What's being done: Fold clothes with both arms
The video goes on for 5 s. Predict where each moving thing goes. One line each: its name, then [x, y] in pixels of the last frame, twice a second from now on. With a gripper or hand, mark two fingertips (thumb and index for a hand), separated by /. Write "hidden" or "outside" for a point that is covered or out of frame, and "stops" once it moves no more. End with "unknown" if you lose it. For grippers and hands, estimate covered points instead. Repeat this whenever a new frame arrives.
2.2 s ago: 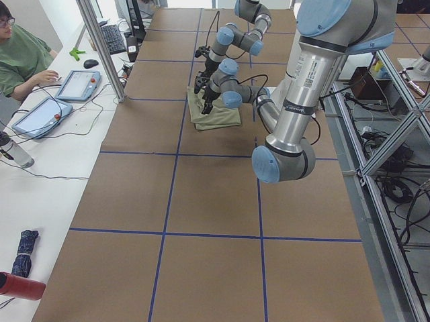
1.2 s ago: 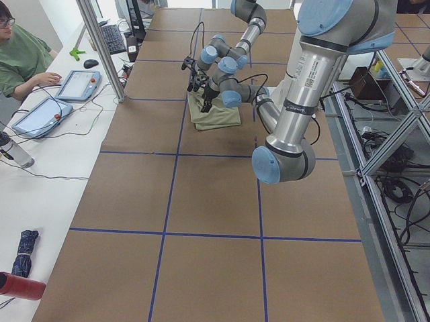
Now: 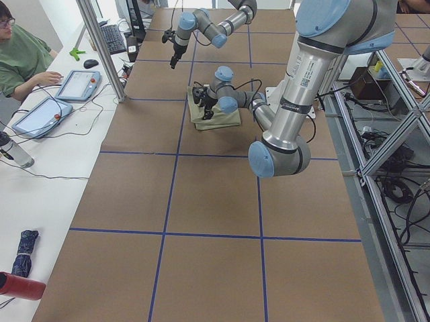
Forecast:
olive green folded shirt: [213, 108] [211, 109] [209, 109] [208, 110] [208, 110] [208, 110] [207, 110] [207, 110] [206, 109] [204, 107] [203, 106]
robot's left gripper: [203, 120]/[201, 107] [203, 118]/[201, 109] [196, 115]/[196, 115] [191, 122]/[190, 117] [189, 119]/[190, 106] [187, 126]/[192, 111] [187, 129]/[193, 113] stops
robot's right gripper: [173, 68]/[179, 59] [173, 68]/[179, 59] [174, 69]/[179, 60] [174, 70]/[180, 61] [177, 78]/[186, 72] [186, 94]/[194, 89] [187, 97]/[193, 93] [186, 98]/[191, 94] [186, 94]/[187, 94] [182, 88]/[183, 88] [175, 81]/[178, 77]

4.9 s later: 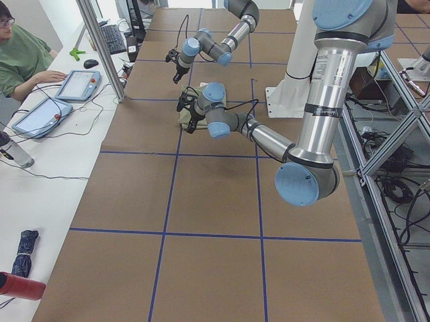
person's hand: [60, 73]/[67, 76] [58, 71]/[64, 75] [56, 70]/[62, 74] outside outside [78, 53]/[81, 51] stops
robot's left gripper: [187, 130]/[193, 115] [169, 141]/[178, 127] [147, 177]/[163, 163] [173, 236]/[184, 213] [186, 245]/[194, 220] [183, 238]/[193, 214] [178, 235]/[189, 211] stops
robot's right gripper: [176, 83]/[179, 80] [175, 48]/[177, 38] [192, 8]/outside [207, 3]/outside [213, 3]/outside [217, 4]/outside stops

